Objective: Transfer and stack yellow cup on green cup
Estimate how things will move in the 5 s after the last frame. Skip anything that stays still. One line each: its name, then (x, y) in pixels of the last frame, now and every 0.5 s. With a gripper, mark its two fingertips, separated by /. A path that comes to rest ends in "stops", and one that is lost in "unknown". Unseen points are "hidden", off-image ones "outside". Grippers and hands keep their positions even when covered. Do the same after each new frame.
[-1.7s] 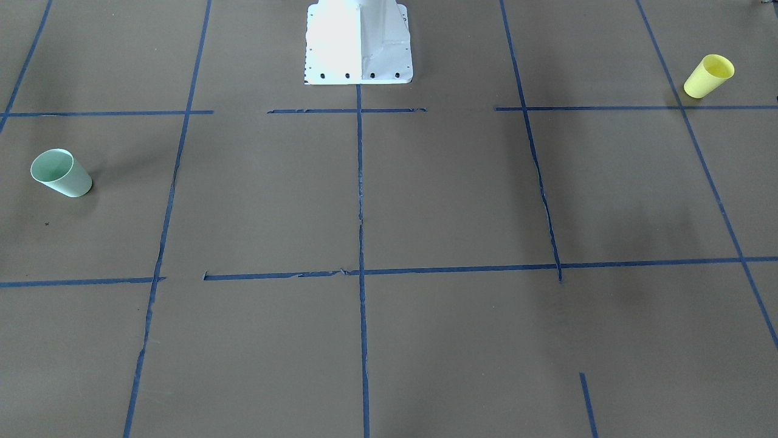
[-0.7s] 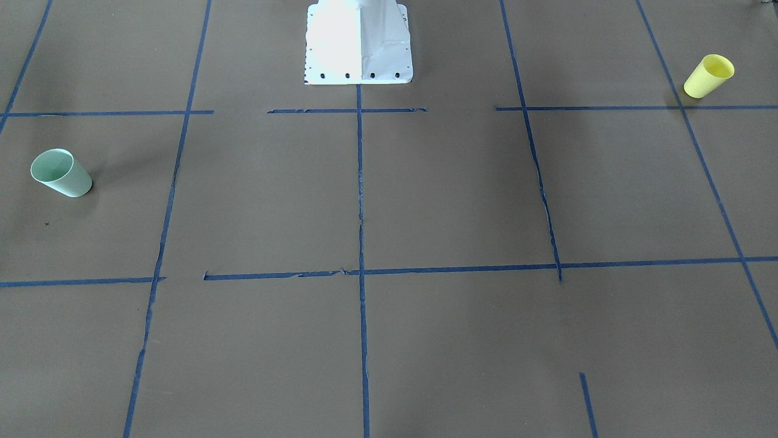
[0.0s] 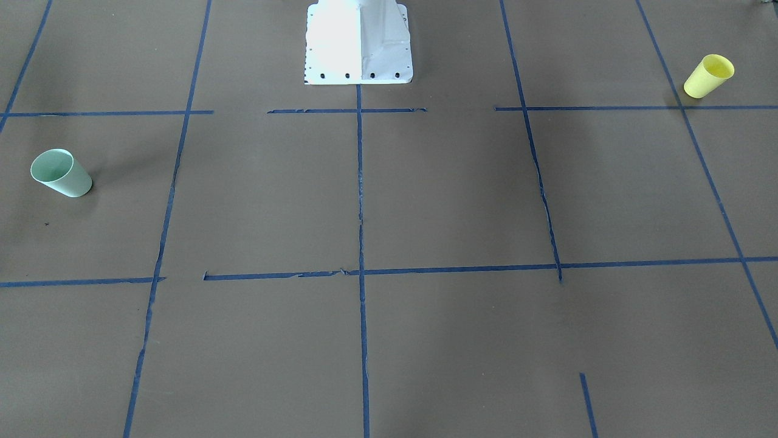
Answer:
robot's left gripper: outside/(764, 120) (744, 119)/(697, 129) (724, 112)/(690, 136) (726, 90)/(710, 121) (704, 66)/(699, 97) (681, 56)/(680, 84) (691, 61)/(692, 88) (699, 64)/(700, 90) (708, 70)/(709, 96) (717, 74)/(718, 100) (724, 78)/(726, 97)

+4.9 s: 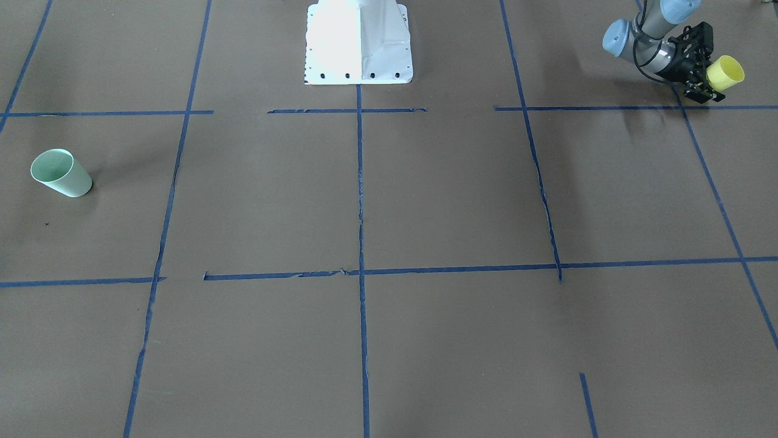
yellow cup: (720, 75) hidden hidden hidden hidden hidden hidden hidden hidden (392, 206) (375, 204)
robot's left gripper: (722, 79)/(723, 98) (749, 72)/(750, 92) outside outside outside outside outside/(769, 313) (614, 314)/(564, 307) (483, 262)/(437, 262) (408, 233)/(367, 236) (377, 227)/(338, 230)
robot's right gripper: outside outside outside outside outside outside outside outside outside (66, 172)/(4, 177) (185, 162)/(124, 165)

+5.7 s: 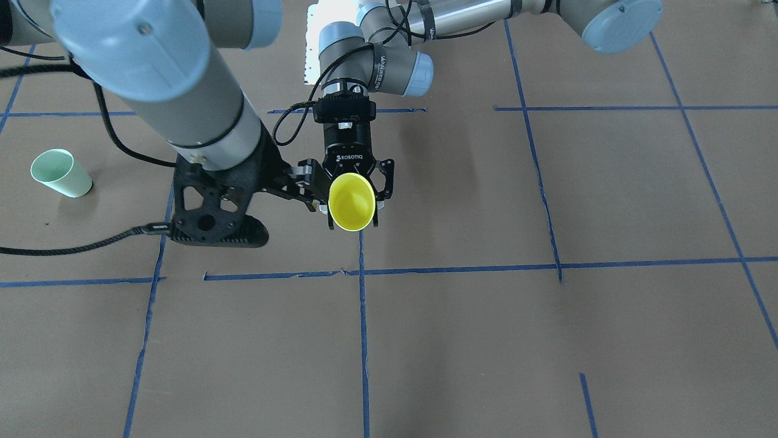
robot's right gripper: (320, 214)/(256, 211) (343, 233)/(283, 234) (350, 226)/(293, 232) (358, 215)/(310, 222) (359, 211)/(317, 218) (347, 197)/(319, 202) (347, 196)/(320, 201) (343, 202)/(315, 207) (344, 205)/(318, 210) (345, 205)/(322, 210) (337, 206)/(334, 207)

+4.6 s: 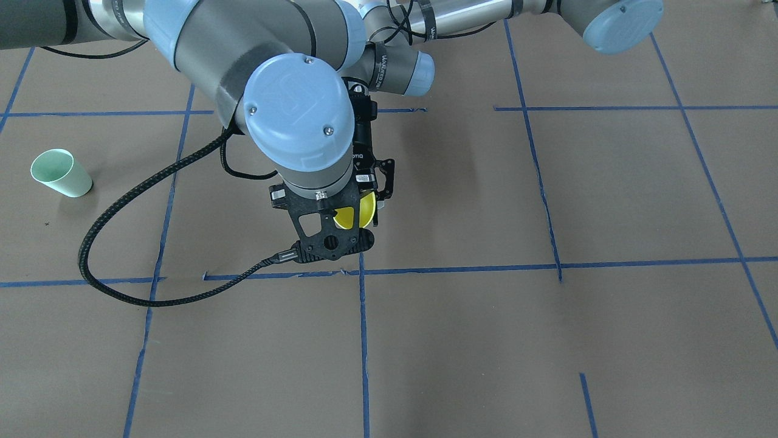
yellow cup: (354, 201) (356, 200) (358, 199) (354, 201) (325, 209) (244, 224) (158, 187) (88, 154) (63, 148) (38, 143) (30, 142)
robot's left gripper: (375, 226)/(336, 228) (375, 226)/(336, 228) (383, 221)/(330, 225) (394, 224)/(341, 229) (404, 230)/(353, 234) (432, 262)/(379, 255) (494, 265)/(439, 252) (573, 232)/(514, 222) (644, 215)/(590, 203) (657, 211)/(604, 197) (657, 211)/(604, 196)
robot's right gripper: (344, 205)/(322, 210) (336, 206)/(335, 207) (339, 205)/(337, 206) (337, 208)/(335, 209) (300, 220)/(298, 220) (212, 235)/(209, 235) (120, 189)/(118, 189) (50, 148)/(48, 148) (16, 131)/(14, 131) (2, 136)/(0, 137) (8, 142)/(7, 142)

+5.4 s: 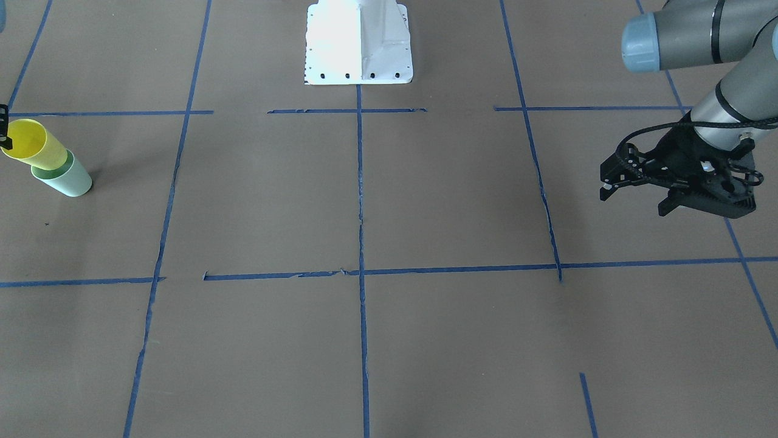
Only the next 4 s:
yellow cup: (35, 145) (41, 155) (45, 160) (49, 163) (53, 167) stops
robot's left gripper: (657, 211)/(604, 196) (657, 211)/(604, 196) (657, 211)/(604, 196) (675, 217)/(621, 199) outside/(731, 202) outside outside outside outside
robot's right gripper: (14, 145)/(12, 146) (17, 154)/(16, 154) (29, 151)/outside outside outside stops

